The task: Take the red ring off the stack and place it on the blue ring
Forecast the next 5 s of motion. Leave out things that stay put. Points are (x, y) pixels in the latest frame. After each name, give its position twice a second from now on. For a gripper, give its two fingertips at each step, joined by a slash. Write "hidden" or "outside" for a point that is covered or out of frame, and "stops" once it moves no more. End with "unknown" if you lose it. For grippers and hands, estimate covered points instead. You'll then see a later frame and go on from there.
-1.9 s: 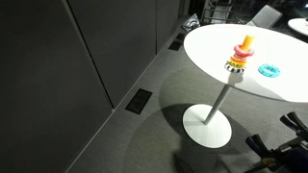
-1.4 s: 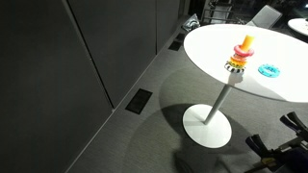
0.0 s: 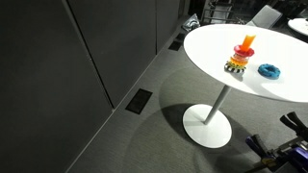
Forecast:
gripper: (289, 20)/(275, 11) (282, 28)/(269, 19) (280, 34)/(267, 25) (279, 36)/(267, 27) (280, 37)/(267, 28) (279, 40)/(267, 31) (275, 46)/(262, 38) (270, 51)/(257, 43) (266, 53)/(254, 45) (262, 54)/(250, 46) (258, 55)/(247, 47)

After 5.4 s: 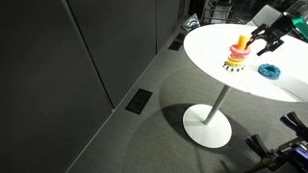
red ring: (240, 50) (240, 50) (240, 50) (240, 49) (240, 49) (243, 43) (246, 36) (249, 34) (252, 37) (253, 35) (254, 33)
ring stacking toy with orange post: (237, 56) (236, 56) (236, 56) (236, 55) (236, 55) (237, 54) (239, 50) (242, 50) (244, 55) (244, 53) (246, 51)
gripper: (256, 56)/(246, 47) (252, 56)/(244, 49) (249, 54)/(243, 49) (247, 52)/(244, 49) (247, 51)/(244, 49) (250, 45)/(247, 43) (254, 36)/(251, 34) (257, 37)/(254, 35) (260, 36)/(257, 34) (263, 39)/(259, 37) (262, 34)/(259, 32)

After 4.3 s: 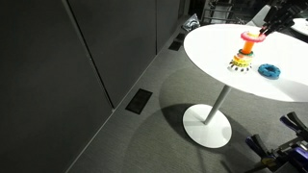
red ring: (253, 37) (254, 33) (255, 34) (256, 35) (259, 29) (261, 32) (263, 41) (264, 38) (263, 34) (262, 28) (263, 25)
ring stacking toy with orange post: (244, 55) (246, 51) (247, 53) (248, 55) (249, 50) (251, 53) (252, 61) (249, 62) (247, 59) (240, 62) (239, 63)
gripper: (261, 38)/(258, 35) (262, 34)/(259, 32) (265, 39)/(261, 36) (265, 36)/(261, 34) (268, 30)/(264, 28) (271, 32)/(267, 29) (271, 42)/(268, 39) (273, 39)/(270, 36) (272, 35)/(269, 32) (270, 30)/(267, 27) (271, 26)/(268, 23)

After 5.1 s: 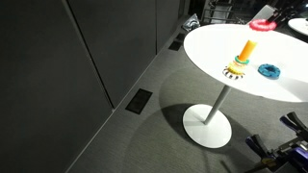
red ring: (263, 25) (271, 26) (274, 37) (273, 47) (272, 54) (271, 60) (272, 64) (272, 67) stops
gripper: (272, 26)/(268, 23) (280, 27)/(277, 24) (284, 37)/(280, 35) (283, 48)/(279, 45) (281, 55)/(277, 53) (281, 60)/(276, 58) (282, 63)/(278, 61) (288, 63)/(277, 60) (303, 53)/(286, 50) outside/(291, 32) (301, 20)/(283, 17)

